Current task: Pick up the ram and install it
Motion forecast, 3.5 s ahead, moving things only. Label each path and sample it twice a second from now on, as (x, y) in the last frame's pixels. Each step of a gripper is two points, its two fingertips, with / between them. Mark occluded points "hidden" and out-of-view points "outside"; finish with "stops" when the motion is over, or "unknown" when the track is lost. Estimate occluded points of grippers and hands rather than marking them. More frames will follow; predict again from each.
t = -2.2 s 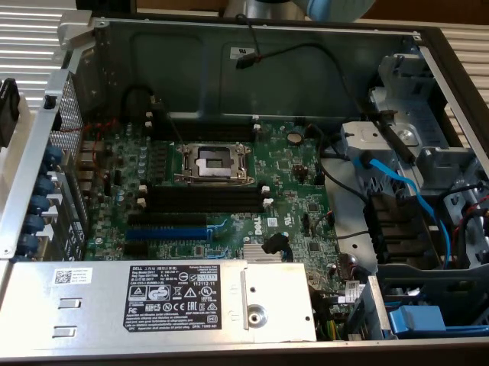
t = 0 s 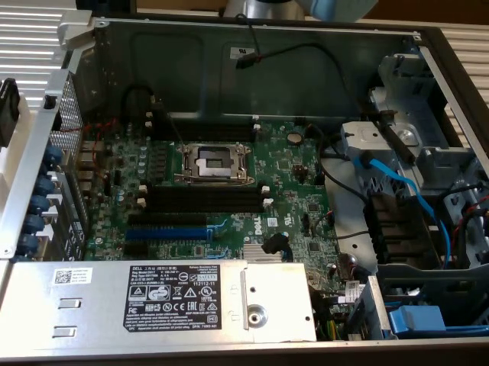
green RAM stick: hidden hidden hidden (8, 54) (12, 53) (24, 51) (40, 50) (58, 50)
gripper: outside outside outside outside outside outside (24, 45)/(24, 46) (53, 44)/(52, 45)

